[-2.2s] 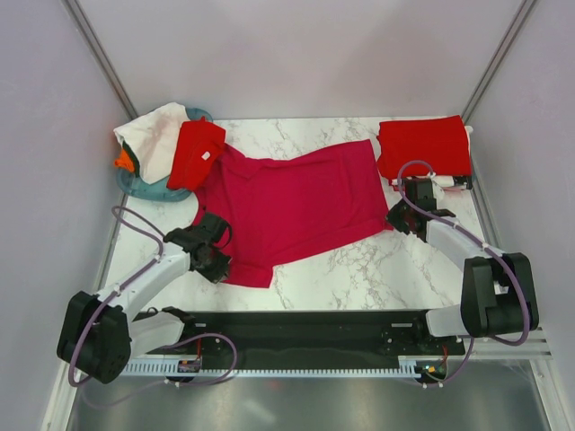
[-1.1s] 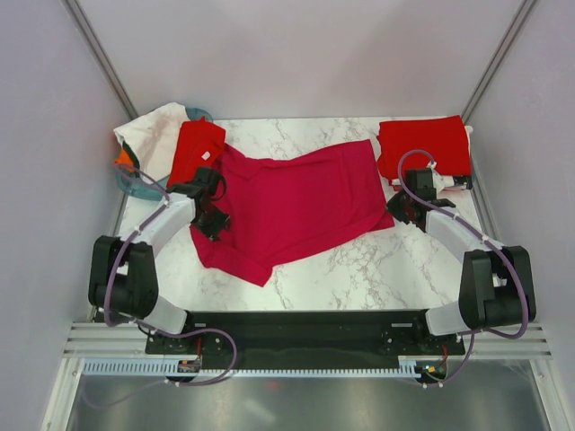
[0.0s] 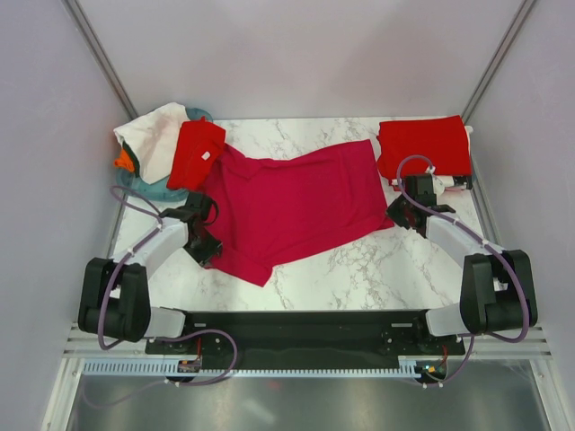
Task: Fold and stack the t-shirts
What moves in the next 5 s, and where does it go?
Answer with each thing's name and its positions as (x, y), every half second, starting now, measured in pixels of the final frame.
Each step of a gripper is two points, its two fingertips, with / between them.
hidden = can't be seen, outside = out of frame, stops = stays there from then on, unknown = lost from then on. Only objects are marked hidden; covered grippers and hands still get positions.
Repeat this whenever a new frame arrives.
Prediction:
crimson t-shirt: (284, 207) (284, 207) (284, 207) (284, 207) (284, 207) (284, 207) (286, 206) (286, 205) (286, 207) (287, 199) (287, 195)
robot's left gripper: (211, 264)/(218, 257) (212, 265)/(214, 263) (215, 262)/(215, 262) (216, 263)/(216, 263) (216, 264)/(217, 262) (218, 262)/(218, 262) (216, 248)/(216, 248) (212, 237)/(212, 237) (213, 262)/(213, 262) (207, 221)/(207, 221) (203, 195)/(203, 195)
robot's right gripper: (387, 214)/(387, 214) (387, 214)/(387, 214) (387, 214)/(387, 214) (386, 215)/(386, 215) (386, 216)/(386, 216) (386, 216)/(386, 216) (386, 212)/(386, 212) (393, 209)/(393, 209) (395, 236)/(395, 236) (393, 207)/(393, 207) (388, 194)/(388, 194)

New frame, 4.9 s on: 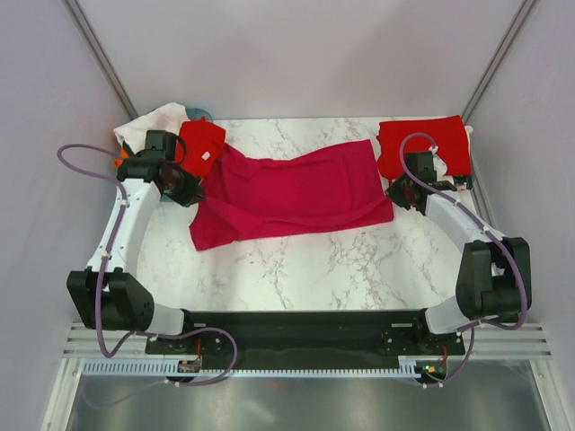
crimson t-shirt: (287, 195) (287, 195) (287, 195) (287, 195) (287, 195) (287, 195) (291, 197) (300, 202) (300, 203) (300, 205) (301, 208)
robot's left gripper: (204, 197)/(204, 197) (202, 196)/(202, 196) (200, 197)/(200, 197) (198, 192)/(198, 192) (187, 192)/(197, 179) (197, 226)/(215, 206) (204, 238)/(220, 219) (212, 252)/(223, 235) (205, 249)/(209, 238) (198, 237)/(198, 237) (195, 248)/(198, 239)
robot's right gripper: (389, 195)/(389, 195) (386, 188)/(386, 188) (385, 186)/(385, 186) (383, 185)/(385, 188) (385, 192)/(394, 200) (382, 211)/(390, 220) (391, 217)/(391, 217) (401, 240)/(401, 240) (402, 239)/(402, 239) (404, 241)/(404, 241) (406, 247)/(406, 247)

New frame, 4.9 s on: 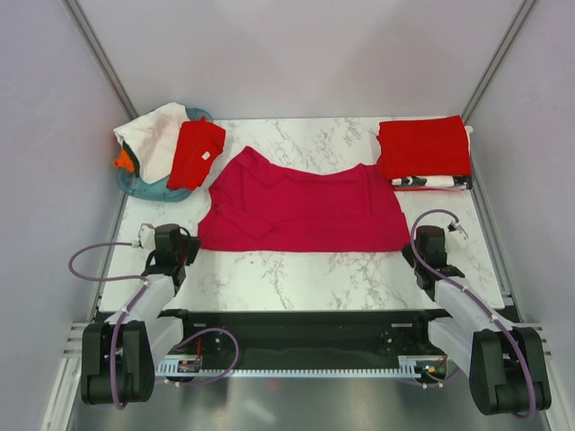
crimson t-shirt: (301, 208) (301, 208) (301, 208) (301, 207) (298, 202) (300, 224) stops
robot's left gripper: (194, 244)/(197, 238) (199, 249)/(205, 236) (206, 244)/(207, 240) (204, 236)/(204, 236) (195, 226)/(195, 226) (201, 266)/(201, 266) (200, 265)/(200, 265) (186, 259)/(198, 238) (183, 215)/(199, 194) (192, 208)/(210, 191) (196, 209)/(215, 193)
robot's right gripper: (407, 246)/(407, 246) (405, 247)/(405, 247) (404, 246)/(404, 246) (404, 236)/(404, 236) (411, 235)/(411, 235) (409, 264)/(409, 264) (410, 264)/(410, 264) (411, 229)/(423, 242) (380, 171)/(391, 177) (363, 156)/(371, 157) (384, 166)/(392, 169)

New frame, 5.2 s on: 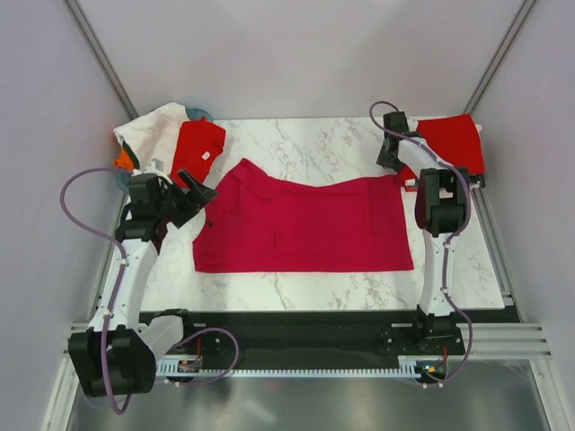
teal basket of white, red and orange clothes: (167, 154) (167, 154) (167, 154) (165, 154) (154, 151) stops
robot's left gripper: (197, 209)/(215, 193) (198, 205)/(216, 189) (206, 203)/(223, 187) (215, 176)/(232, 161) (193, 164)/(209, 148) (198, 161)/(215, 145) (222, 162)/(235, 153) (228, 177)/(239, 170) (233, 173)/(240, 169) (238, 171)/(238, 171) (231, 161)/(231, 161)
robot's right gripper: (386, 166)/(396, 169) (382, 169)/(394, 172) (363, 164)/(376, 167) (361, 152)/(373, 155) (363, 157)/(376, 160) (371, 166)/(384, 169) stops

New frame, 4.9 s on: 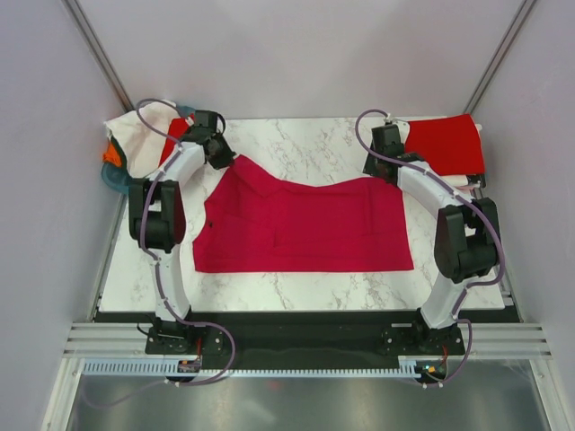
robot's left gripper: (233, 163)/(233, 163) (223, 158)/(223, 158) (212, 163)/(212, 163) (215, 163)/(215, 163) (222, 163)/(222, 163) (226, 163)/(226, 163) (220, 158)/(220, 158) (220, 175)/(220, 175) (223, 180)/(223, 180) (216, 186)/(216, 186) (217, 197)/(217, 197)
robot's right gripper: (371, 169)/(384, 172) (373, 172)/(385, 175) (376, 167)/(389, 170) (379, 170)/(389, 172) (385, 170)/(385, 170) (399, 167)/(399, 167) (398, 180)/(398, 180) (403, 179)/(403, 179) (411, 185)/(411, 185) (408, 190)/(408, 190) (415, 191)/(415, 191)

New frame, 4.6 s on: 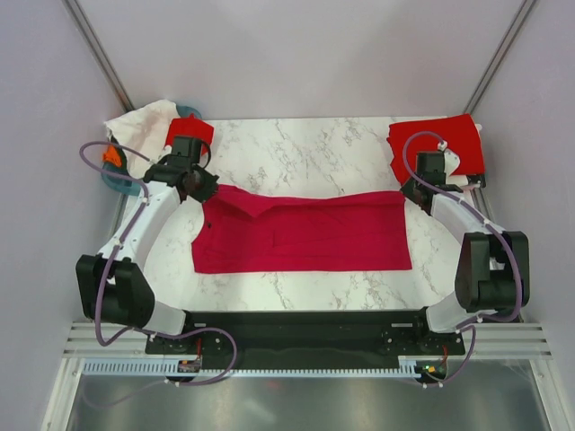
robot's left gripper: (215, 190)/(215, 190) (219, 198)/(219, 198) (221, 212)/(221, 212) (222, 218)/(222, 218) (225, 233)/(225, 233) (226, 238)/(226, 238) (227, 228)/(227, 228) (227, 223)/(227, 223) (227, 222)/(227, 222) (226, 222)/(226, 222) (225, 234)/(225, 234)
robot's right gripper: (409, 191)/(409, 191) (418, 192)/(418, 192) (416, 205)/(416, 205) (415, 212)/(415, 212) (409, 219)/(422, 231) (331, 218)/(340, 222) (275, 243)/(281, 245) (261, 244)/(267, 247) (259, 246)/(266, 249) (263, 246)/(263, 246) (271, 247)/(271, 247)

